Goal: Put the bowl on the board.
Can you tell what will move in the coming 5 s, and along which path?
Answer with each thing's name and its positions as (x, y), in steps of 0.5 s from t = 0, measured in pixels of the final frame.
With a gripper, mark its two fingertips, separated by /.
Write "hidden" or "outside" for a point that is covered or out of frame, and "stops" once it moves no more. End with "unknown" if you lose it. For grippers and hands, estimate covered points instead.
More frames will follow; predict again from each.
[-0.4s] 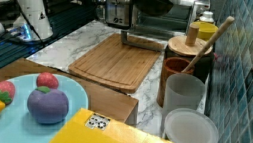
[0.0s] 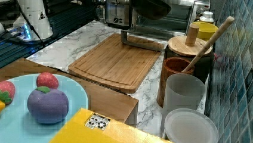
black bowl: (151, 7) (142, 18) (134, 28) (125, 39) (115, 50) (114, 53) (112, 59) (110, 62) (109, 63) stops
black robot gripper: (130, 8)/(132, 6) (122, 19)/(124, 17) (113, 30)/(115, 28) (103, 41)/(106, 39) (93, 50)/(96, 48) (93, 53)/(96, 51) (91, 59)/(94, 56) (88, 58)/(95, 56) (86, 54)/(98, 52) stops

